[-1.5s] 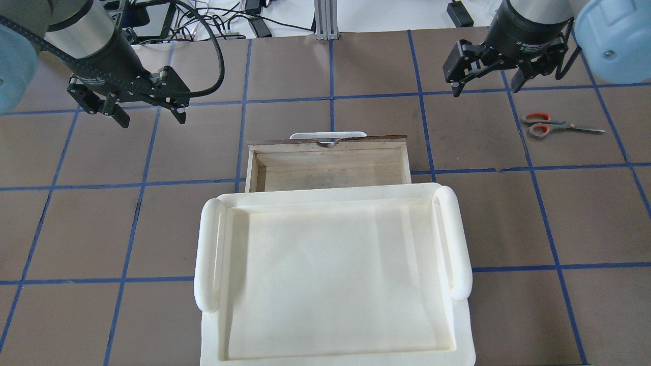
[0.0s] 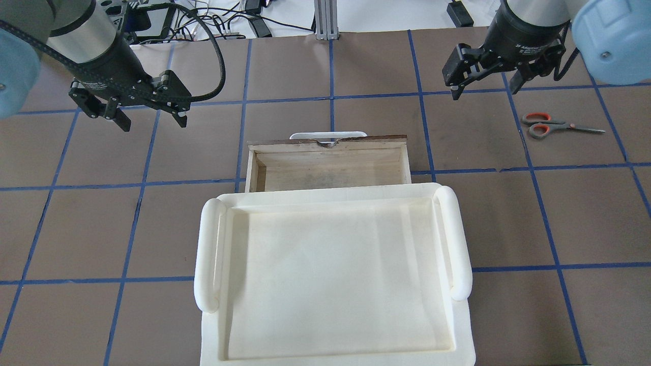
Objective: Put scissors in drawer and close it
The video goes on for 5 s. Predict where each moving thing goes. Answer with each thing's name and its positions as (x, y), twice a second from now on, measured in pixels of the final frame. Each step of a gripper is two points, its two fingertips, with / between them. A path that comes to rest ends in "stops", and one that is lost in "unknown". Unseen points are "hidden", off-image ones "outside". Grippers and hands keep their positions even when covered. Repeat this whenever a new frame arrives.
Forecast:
orange-handled scissors: (560, 126) (560, 126) (560, 126) (560, 126) (560, 126) (560, 126) (560, 126) (560, 126) (561, 126) (565, 123) (568, 113)
right gripper: (456, 99)/(514, 93) (486, 116)/(531, 106) (516, 134)/(548, 119) (546, 150)/(566, 131) (566, 149)/(577, 129) (567, 139)/(573, 116) (562, 137)/(568, 116) (561, 138)/(566, 119) (563, 134)/(566, 123) (567, 127)/(568, 121) (568, 117)/(569, 111)

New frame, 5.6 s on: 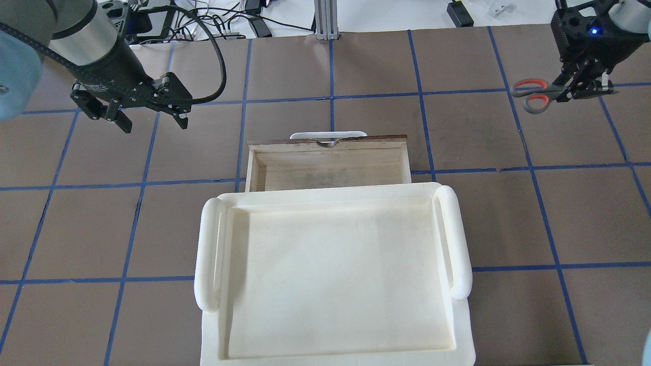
orange-handled scissors: (561, 95) (492, 105) (406, 129) (344, 152) (324, 167) (324, 171) (325, 174) (326, 178) (327, 182) stops
right gripper: (563, 99)/(563, 93) (495, 109)/(495, 102) (411, 134)/(410, 126) (349, 156)/(348, 148) (325, 172)/(324, 164) (326, 177)/(325, 169) (327, 179)/(326, 171) (328, 183)/(327, 174) (328, 186)/(327, 177) (330, 189)/(329, 178) (356, 167)/(359, 151)

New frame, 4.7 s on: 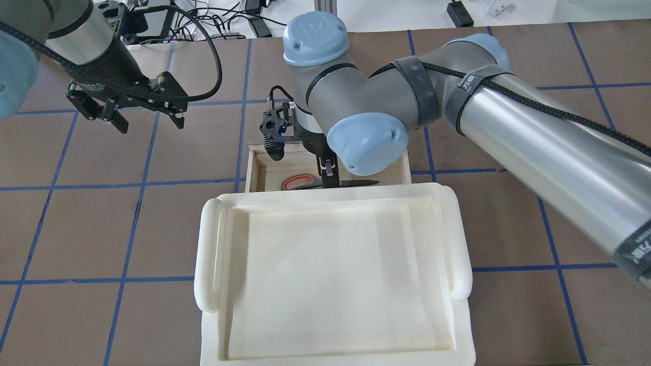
left gripper: (124, 132)/(180, 127) (122, 129)/(178, 125) (133, 122)/(188, 118) (178, 109)/(230, 104) (231, 109)/(279, 103) (267, 120)/(310, 115) (277, 130)/(319, 125) (280, 135)/(322, 129) (282, 139)/(325, 133) (281, 142)/(325, 137) (280, 145)/(325, 140)
right gripper: (331, 190)/(330, 178) (366, 157)/(372, 139) (402, 131)/(420, 108) (422, 117)/(468, 92) (422, 106)/(482, 93) (420, 103)/(483, 96) stops

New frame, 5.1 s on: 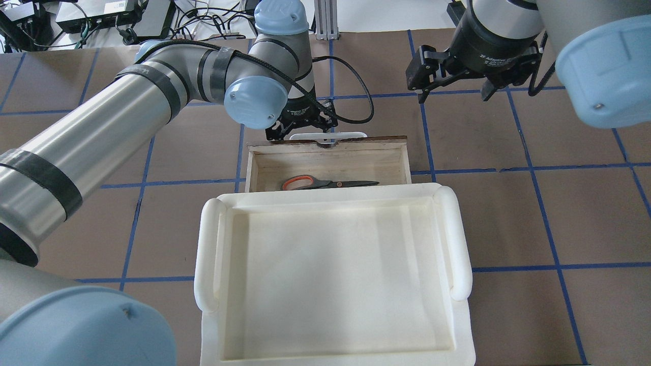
wooden drawer with white handle: (329, 175) (328, 179) (328, 182) (329, 187) (328, 192) (327, 201) (327, 209) (327, 217) (327, 222) (327, 226) (328, 231)
left gripper: (280, 145)/(325, 140) (280, 149)/(325, 143) (280, 151)/(325, 145) (281, 153)/(325, 147) (280, 160)/(324, 153) (278, 170)/(323, 162) (276, 178)/(320, 169) (273, 184)/(319, 175) (271, 188)/(317, 179) (269, 190)/(316, 182) (269, 194)/(316, 186)

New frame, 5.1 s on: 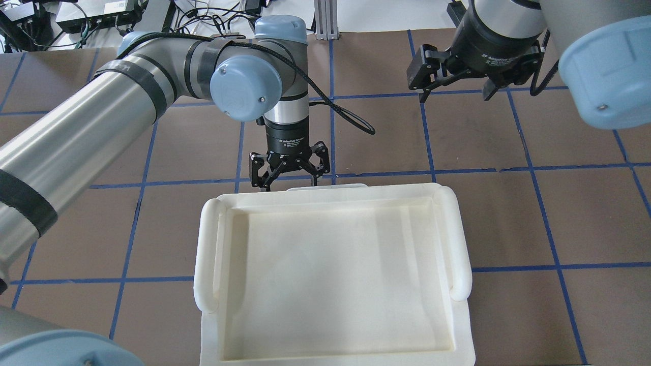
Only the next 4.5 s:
left gripper: (269, 194)/(316, 187) (269, 198)/(317, 191) (272, 201)/(319, 194) (272, 202)/(319, 195) (268, 192)/(316, 185) (248, 156)/(296, 147) (201, 108)/(250, 101) (148, 88)/(200, 84) (120, 90)/(174, 90) (119, 105)/(175, 102)

